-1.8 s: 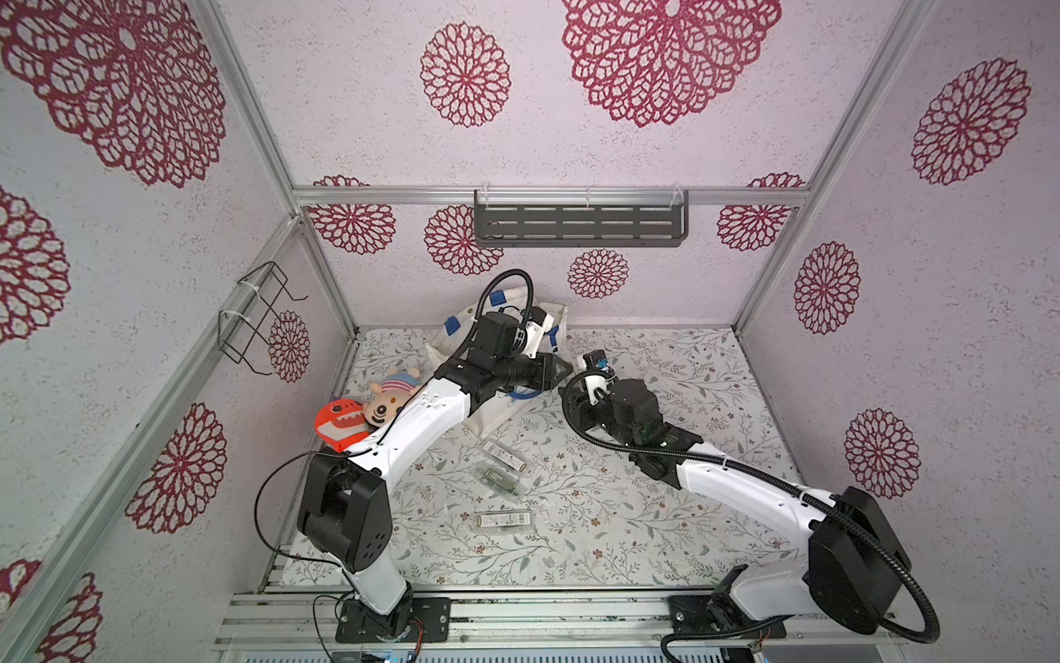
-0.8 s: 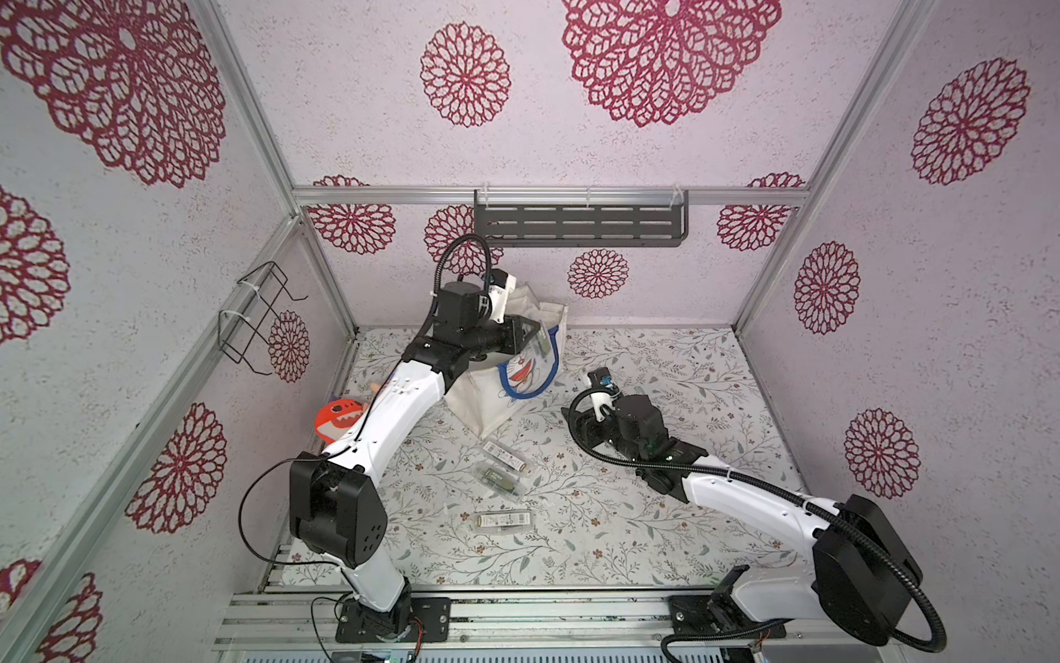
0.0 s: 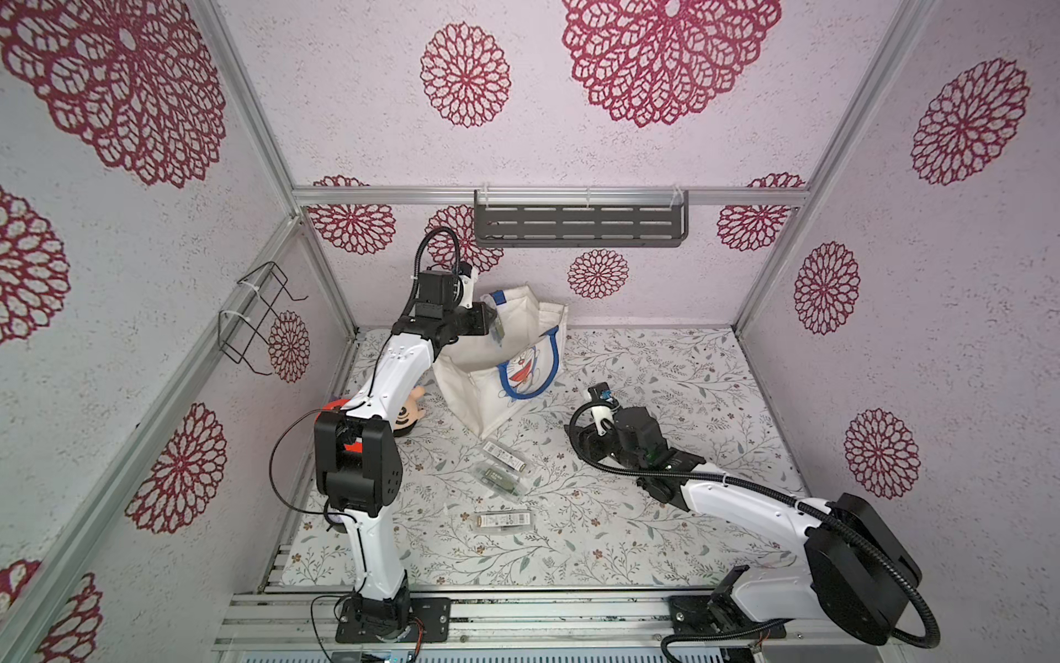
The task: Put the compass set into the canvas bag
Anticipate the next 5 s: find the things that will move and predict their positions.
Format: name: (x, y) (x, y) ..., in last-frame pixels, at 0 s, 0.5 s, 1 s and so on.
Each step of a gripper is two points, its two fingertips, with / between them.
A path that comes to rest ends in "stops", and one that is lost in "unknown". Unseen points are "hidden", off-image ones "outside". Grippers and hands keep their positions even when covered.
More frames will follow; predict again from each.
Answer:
clear compass set case: (495, 323) (499, 351) hidden hidden hidden hidden hidden hidden hidden hidden hidden
clear compass set case with white label: (504, 454) (504, 454) (504, 454) (504, 454) (504, 454) (504, 454) (504, 454) (507, 455) (536, 452) (564, 423) (570, 393)
robot's left gripper: (488, 314)/(495, 313) (493, 340)/(501, 340) (497, 356)/(508, 356) (489, 356)/(509, 357) (476, 350)/(501, 351) (462, 362)/(491, 364) (460, 367)/(489, 368) (460, 368)/(489, 368) (473, 372)/(501, 374) (508, 380)/(537, 384) (540, 382)/(568, 383)
robot's right gripper: (566, 427)/(592, 414) (564, 432)/(589, 419) (561, 438)/(585, 425) (546, 464)/(570, 447) (523, 467)/(545, 448) (513, 467)/(531, 450) (513, 467)/(529, 452) (516, 467)/(527, 455) (548, 477)/(560, 466) (578, 453)/(592, 445) (577, 419)/(593, 412)

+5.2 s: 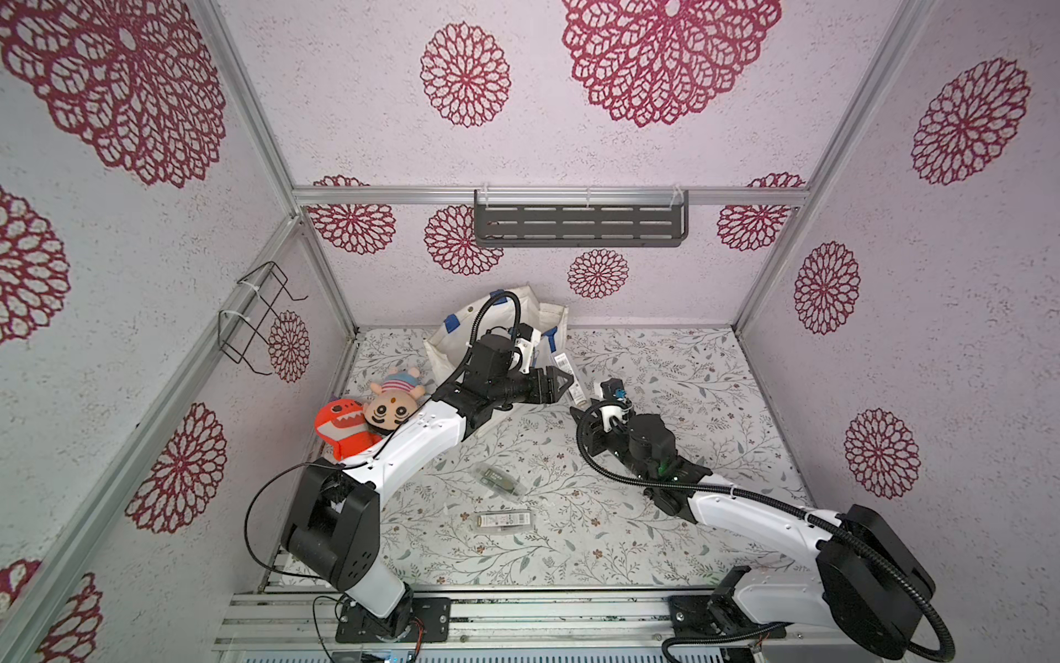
clear compass set case with white label: (570, 380) (566, 378) (563, 375) (515, 325) (490, 317) hidden hidden hidden hidden hidden hidden
robot's left gripper: (548, 380)/(573, 380) (561, 378)/(572, 378) (562, 377)/(569, 377) (508, 321)/(516, 320) (484, 307)/(493, 307) (493, 342)/(503, 342) (493, 353)/(510, 354) (482, 334)/(512, 339) (480, 437)/(514, 440) (478, 489)/(507, 469) (487, 491)/(512, 468)
robot's right gripper: (573, 409)/(588, 401) (568, 409)/(583, 402) (562, 413)/(586, 401) (565, 427)/(588, 414) (564, 435)/(585, 420) (562, 443)/(583, 429) (562, 445)/(582, 431) (564, 447)/(586, 432) (569, 444)/(591, 429) (567, 460)/(585, 442) (557, 471)/(573, 452)

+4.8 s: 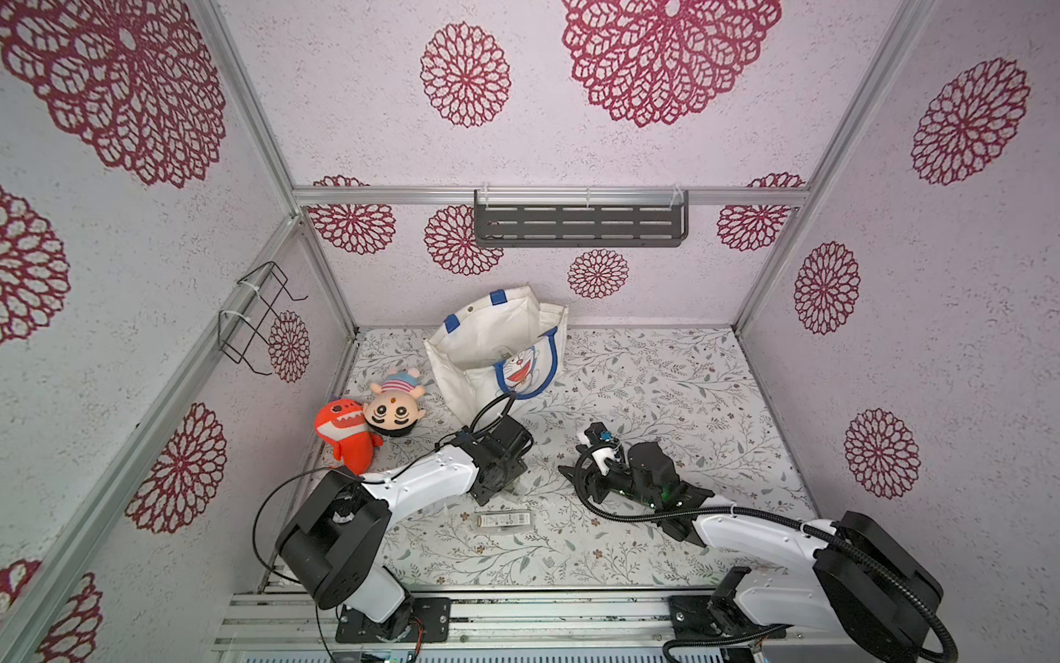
greenish clear compass set case: (499, 481) (499, 481) (499, 481) (499, 481) (499, 481) (500, 480) (512, 459) hidden hidden hidden hidden
robot's left gripper: (486, 489)/(513, 467) (490, 493)/(511, 473) (494, 485)/(509, 471) (492, 484)/(517, 463) (498, 488)/(518, 472) (501, 488)/(516, 475) (495, 478)/(513, 466) (479, 377)/(501, 368) (473, 323)/(494, 321) (487, 354)/(505, 357) (479, 384)/(496, 389)

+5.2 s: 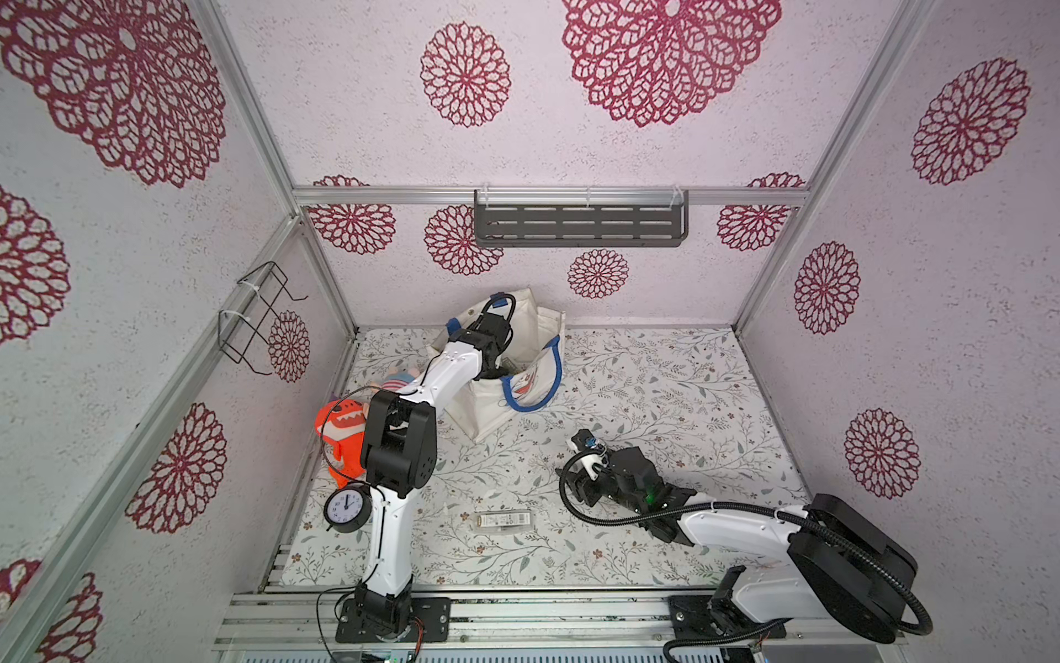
clear compass set case with white label: (505, 519) (505, 519) (505, 519) (505, 519) (505, 519) (505, 519) (504, 518) (505, 515) (525, 485) (558, 408) (566, 377)
robot's left gripper: (476, 386)/(495, 392) (470, 365)/(497, 372) (451, 344)/(485, 349) (447, 369)/(482, 372) (434, 391)/(470, 390) (430, 401)/(465, 397) (428, 400)/(463, 396) (427, 401)/(462, 398) (428, 400)/(462, 396) (495, 375)/(529, 377) (544, 368)/(569, 371)
robot's right gripper: (556, 472)/(574, 453) (554, 473)/(572, 453) (550, 480)/(567, 459) (542, 486)/(558, 460) (522, 526)/(533, 492) (517, 533)/(525, 499) (514, 535)/(520, 502) (510, 531)/(514, 508) (527, 520)/(533, 500) (566, 427)/(581, 412) (563, 403)/(579, 390)

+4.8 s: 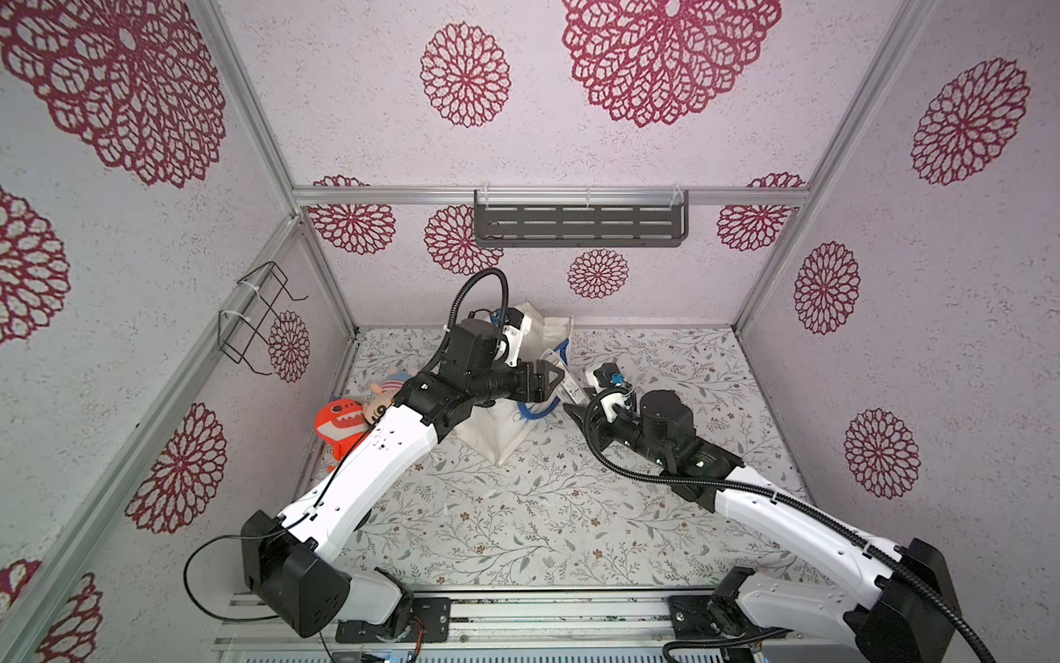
clear compass set case with white label: (566, 381) (565, 371) (563, 368) (526, 328) (503, 328) hidden hidden (505, 380) stops
robot's left gripper: (532, 370)/(562, 374) (552, 364)/(568, 365) (559, 363)/(568, 363) (524, 329)/(532, 328) (494, 324)/(502, 324) (504, 367)/(514, 368) (497, 367)/(522, 370) (481, 313)/(520, 320) (422, 396)/(465, 395) (385, 440)/(426, 431) (380, 428)/(419, 422)
robot's right gripper: (566, 405)/(582, 392) (560, 395)/(577, 382) (559, 392)/(575, 380) (564, 410)/(590, 391) (603, 418)/(635, 405) (622, 423)/(656, 415) (630, 419)/(667, 413) (654, 409)/(698, 409) (711, 422)/(758, 435) (712, 428)/(754, 441) (693, 423)/(736, 432)

